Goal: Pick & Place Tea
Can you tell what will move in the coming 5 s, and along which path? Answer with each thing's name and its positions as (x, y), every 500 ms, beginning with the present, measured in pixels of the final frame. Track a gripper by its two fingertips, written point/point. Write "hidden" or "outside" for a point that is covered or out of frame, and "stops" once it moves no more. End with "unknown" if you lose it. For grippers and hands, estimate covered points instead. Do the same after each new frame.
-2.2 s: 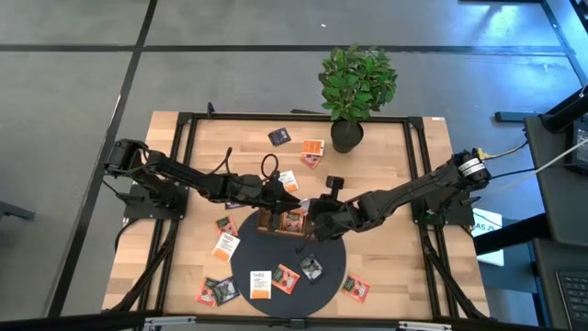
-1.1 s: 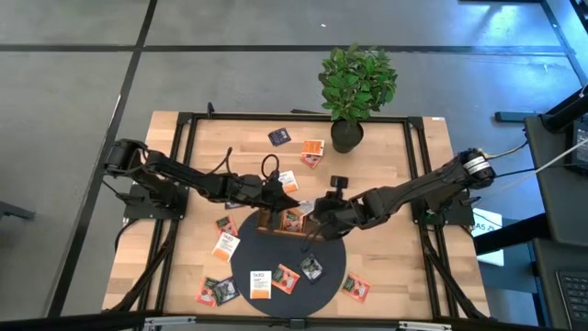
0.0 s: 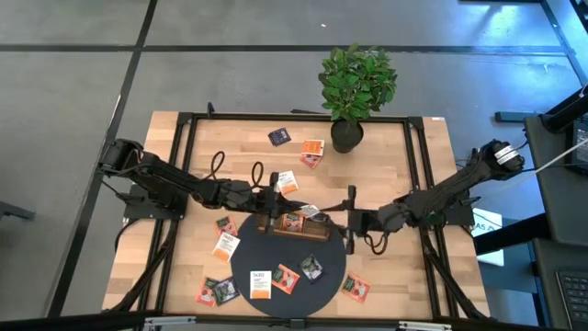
white and orange tea packet: (307, 211) (307, 214) (306, 215) (306, 215) (307, 215) (305, 216) (302, 217) (294, 214) (281, 209) stops
robot's left gripper: (302, 208)/(302, 208) (302, 213)/(302, 213) (302, 213)/(302, 214) (302, 213)/(302, 214) (302, 211)/(302, 214) (304, 206)/(304, 213) (305, 203)/(305, 209) (304, 209)/(304, 209) (286, 200)/(286, 200) (269, 195)/(269, 195) (275, 198)/(275, 198)
robot's right gripper: (318, 221)/(319, 210) (310, 213)/(311, 201) (308, 213)/(308, 204) (308, 212)/(308, 211) (308, 209)/(308, 209) (308, 209)/(308, 209) (304, 211)/(304, 211) (303, 211)/(304, 209) (306, 213)/(306, 203) stops

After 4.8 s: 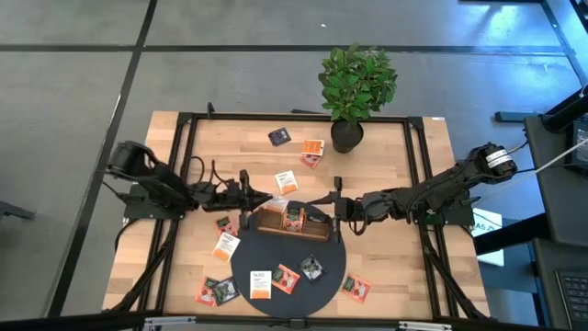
robot's left gripper: (273, 197)/(273, 197) (275, 199)/(275, 199) (275, 200)/(275, 200) (275, 200)/(275, 200) (275, 199)/(275, 200) (274, 192)/(275, 197) (271, 210)/(270, 214) (261, 212)/(261, 216) (236, 191)/(239, 194) stops

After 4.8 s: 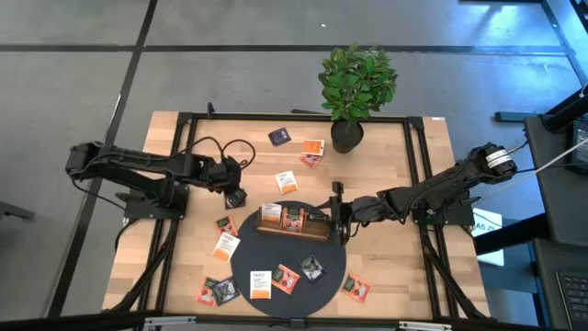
dark tea packet: (235, 200) (235, 200) (235, 200) (235, 200) (236, 200) (236, 200) (241, 199) (258, 193) (275, 187) (286, 186) (289, 189)
robot's left gripper: (236, 185)/(239, 188) (236, 189)/(238, 193) (235, 189)/(238, 192) (237, 182)/(242, 190) (238, 186)/(243, 192) (239, 192)/(242, 197) (242, 194)/(242, 194) (245, 177)/(246, 177) (277, 170)/(277, 170) (291, 178)/(291, 178) (293, 181)/(293, 182)
robot's right gripper: (312, 219)/(312, 209) (312, 219)/(312, 209) (312, 219)/(312, 209) (312, 219)/(312, 209) (312, 219)/(312, 209) (313, 219)/(312, 209) (313, 219)/(312, 209) (313, 219)/(312, 209) (307, 203)/(309, 194) (305, 195)/(308, 186) (305, 196)/(307, 187)

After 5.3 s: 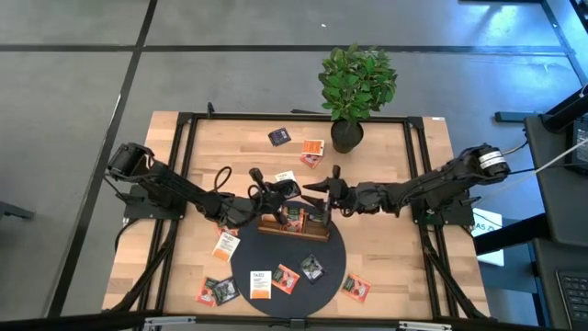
dark tea packet: (289, 189) (289, 189) (289, 188) (288, 188) (289, 189) (289, 189) (310, 222) (314, 219) stops
robot's left gripper: (293, 181)/(293, 181) (293, 180)/(293, 180) (293, 179)/(293, 179) (292, 179)/(293, 179) (292, 180)/(292, 180) (278, 172)/(280, 175) stops
robot's right gripper: (300, 195)/(303, 186) (296, 191)/(299, 183) (290, 191)/(292, 183) (291, 186)/(294, 178) (292, 184)/(292, 183) (292, 188)/(293, 187) (310, 221)/(310, 221) (317, 218)/(317, 218) (317, 217)/(317, 216) (317, 218)/(317, 215) (317, 215)/(318, 210)

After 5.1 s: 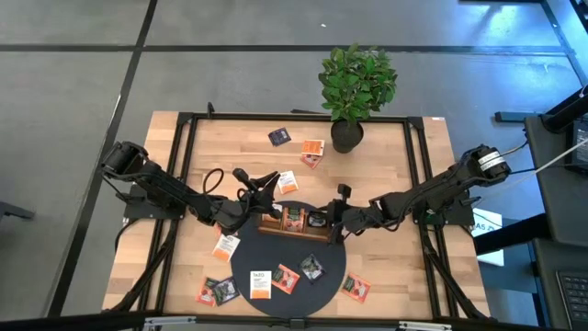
red tea packet: (356, 288) (356, 288) (356, 288) (356, 288) (355, 288) (354, 287) (353, 287) (353, 286) (354, 283) (356, 277) (335, 247)
robot's left gripper: (278, 172)/(280, 174) (282, 176)/(284, 178) (284, 178)/(286, 180) (288, 182)/(289, 184) (288, 182)/(289, 184) (287, 183)/(288, 185) (287, 183)/(288, 185) (288, 183)/(288, 185) (288, 183)/(288, 185) (288, 183)/(289, 185) (279, 176)/(280, 177)
robot's right gripper: (317, 215)/(318, 210) (340, 265)/(339, 260) (347, 275)/(345, 269) (349, 279)/(345, 268) (352, 281)/(347, 270) (350, 284)/(346, 275) (350, 280)/(348, 275) (350, 278)/(349, 276) (351, 277)/(351, 277) (355, 268)/(355, 268) (341, 242)/(341, 242)

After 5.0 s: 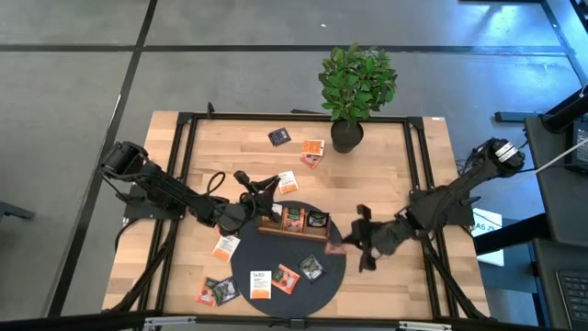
red tea packet: (335, 247) (310, 220) (304, 219) (299, 218) stops
robot's right gripper: (341, 242)/(341, 242) (314, 215)/(314, 215) (296, 222)/(296, 222) (297, 220)/(297, 220) (297, 221)/(297, 220) (303, 219)/(304, 211) (339, 204)/(342, 196) (334, 189)/(336, 181) (329, 163)/(330, 156) (321, 154)/(322, 148) (322, 157)/(321, 146)

